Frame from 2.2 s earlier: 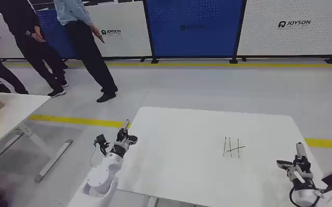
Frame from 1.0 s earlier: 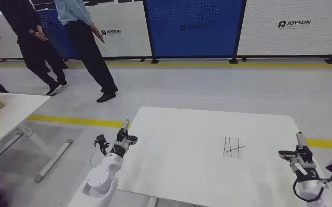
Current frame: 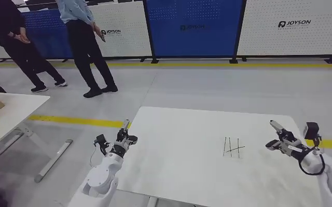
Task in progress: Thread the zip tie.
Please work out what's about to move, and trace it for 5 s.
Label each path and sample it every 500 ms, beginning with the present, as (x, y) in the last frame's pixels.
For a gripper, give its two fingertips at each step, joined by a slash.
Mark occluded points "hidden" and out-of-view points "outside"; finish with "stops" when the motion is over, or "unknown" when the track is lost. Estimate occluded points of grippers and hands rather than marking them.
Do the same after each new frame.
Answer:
robot's right gripper: (271, 121)/(268, 143) (253, 130)/(256, 151) (250, 133)/(255, 153) (244, 137)/(254, 154) (242, 134)/(254, 151) (241, 139)/(249, 150) (240, 142)/(247, 151) (241, 142)/(246, 149) (240, 142)/(246, 148) (240, 142)/(245, 147) (243, 144)/(243, 144)

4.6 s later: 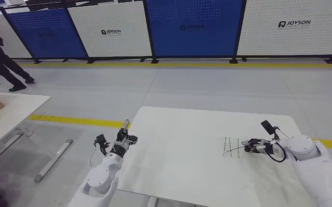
black zip tie: (236, 149) (237, 150) (241, 148) (247, 147) (240, 140) (232, 139) (225, 140) (219, 141) (217, 144) stops
robot's left gripper: (133, 136)/(127, 119) (133, 136)/(127, 119) (133, 136)/(127, 119) (133, 136)/(127, 119) (133, 136)/(127, 119) (133, 136)/(127, 119) (133, 136)/(127, 119) (133, 136)/(127, 119) (138, 132)/(132, 116) (156, 142)/(161, 129) (176, 151)/(185, 142)
robot's right gripper: (240, 142)/(245, 147) (243, 144)/(243, 144) (247, 143)/(248, 143) (255, 141)/(255, 142) (250, 134)/(250, 134) (242, 138)/(242, 138) (231, 138)/(231, 138) (230, 141)/(230, 141) (227, 142)/(227, 142) stops

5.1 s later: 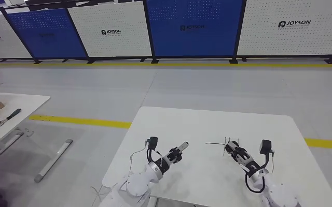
black zip tie: (217, 144) (209, 143) (205, 143) (203, 145) (201, 146) stops
robot's left gripper: (178, 152)/(188, 142) (181, 152)/(191, 143) (188, 157)/(198, 146) (197, 155)/(204, 142) (194, 148)/(201, 136) (198, 151)/(207, 140) (202, 146)/(207, 141) (202, 146)/(206, 142) (205, 144)/(205, 144) (201, 148)/(207, 143) (205, 146)/(205, 145)
robot's right gripper: (227, 142)/(227, 142) (219, 140)/(219, 141) (216, 141)/(216, 141) (211, 144)/(211, 144) stops

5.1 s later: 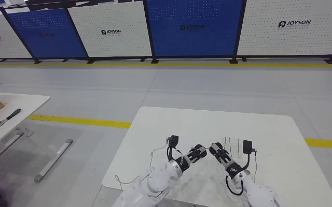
black zip tie: (201, 149) (200, 147) (191, 146) (192, 146) (196, 143) (193, 136) (186, 127) (182, 127) (180, 123) (187, 135) (185, 144)
robot's left gripper: (205, 146)/(205, 146) (204, 145)/(204, 145) (195, 144)/(195, 144) (195, 144)/(195, 144) (202, 140)/(202, 140) (202, 138)/(202, 138) (190, 125)/(190, 125) (184, 119)/(184, 119) (185, 120)/(185, 119) (191, 134)/(191, 134) (190, 139)/(190, 139)
robot's right gripper: (211, 144)/(211, 144) (213, 144)/(215, 150) (220, 147)/(222, 157) (232, 150)/(231, 160) stops

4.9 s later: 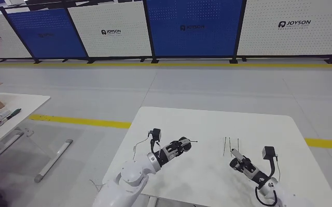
black zip tie: (186, 141) (182, 155) (185, 153) (182, 148) (179, 137) (183, 139) (188, 144) (190, 147) (193, 155) (193, 158) (193, 158)
robot's left gripper: (190, 139)/(190, 139) (186, 153)/(186, 153) (188, 152)/(188, 152) (187, 143)/(187, 143) (186, 137)/(186, 137) (181, 131)/(181, 131) (196, 145)/(196, 145) (196, 145)/(196, 145) (198, 154)/(198, 154) (197, 156)/(197, 156) (198, 158)/(198, 157)

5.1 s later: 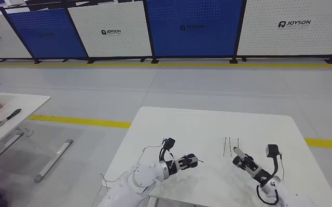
black zip tie: (193, 158) (193, 158) (193, 158) (193, 158) (193, 158) (193, 158) (193, 159) (194, 161) (189, 154) stops
robot's left gripper: (198, 158)/(198, 157) (198, 158)/(198, 157) (198, 158)/(198, 157) (198, 158)/(198, 157) (198, 158)/(198, 157) (198, 158)/(198, 157) (198, 158)/(198, 158) (200, 161)/(200, 161) (192, 152)/(193, 152) stops
robot's right gripper: (234, 148)/(234, 157) (236, 143)/(246, 151) (233, 142)/(250, 148) (228, 142)/(250, 147) (228, 143)/(251, 149) (226, 145)/(253, 149) (226, 145)/(253, 149) (226, 145)/(253, 149) (226, 145)/(253, 149) (232, 141)/(259, 143) (226, 144)/(251, 144)

